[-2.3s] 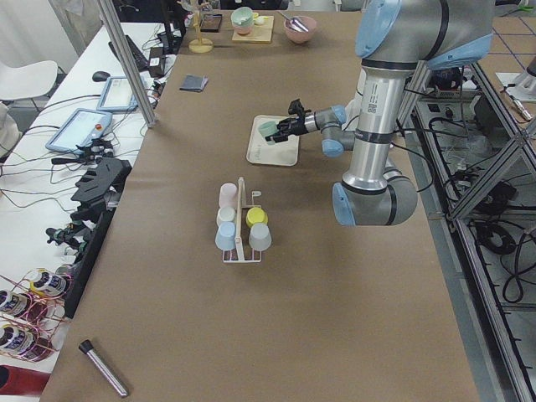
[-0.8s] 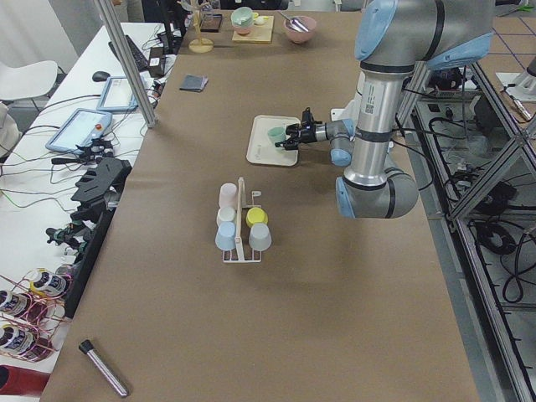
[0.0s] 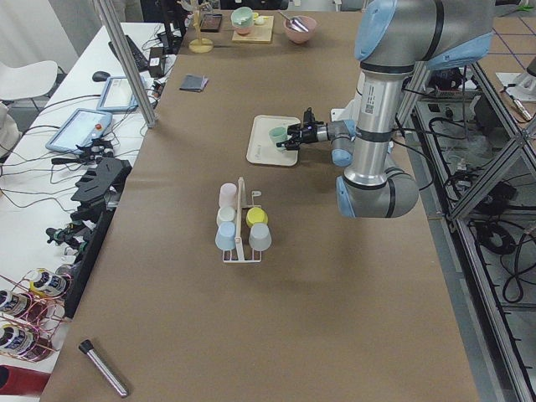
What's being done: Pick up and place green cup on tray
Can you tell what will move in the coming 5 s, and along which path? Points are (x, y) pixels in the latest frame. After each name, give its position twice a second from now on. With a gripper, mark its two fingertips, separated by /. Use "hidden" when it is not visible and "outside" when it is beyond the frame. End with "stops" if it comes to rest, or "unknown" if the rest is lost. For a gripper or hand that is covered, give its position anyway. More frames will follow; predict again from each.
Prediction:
robot's left gripper: (277, 145)/(279, 135) (279, 145)/(281, 135) (280, 144)/(282, 134) (281, 144)/(283, 134) (282, 144)/(284, 134) (283, 143)/(286, 130) (283, 140)/(286, 126) (283, 137)/(287, 123) (281, 135)/(287, 120) (270, 140)/(278, 126) (250, 152)/(259, 138)

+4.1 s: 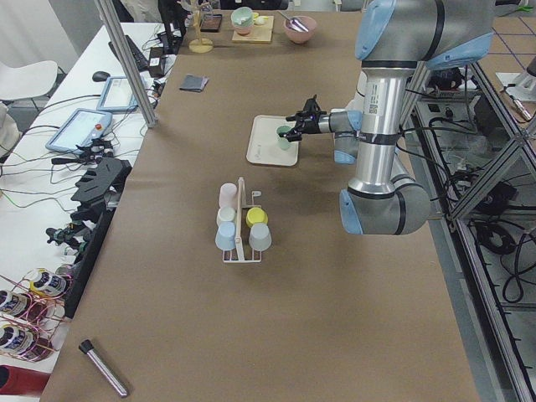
robot's left gripper: (279, 135)/(286, 120) (265, 144)/(273, 129) (246, 154)/(255, 139) (221, 158)/(231, 143) (190, 170)/(200, 153) (183, 187)/(192, 167) (190, 209)/(198, 185) (193, 253)/(203, 225) (197, 293)/(209, 264) (211, 310)/(221, 279) (226, 316)/(228, 284)

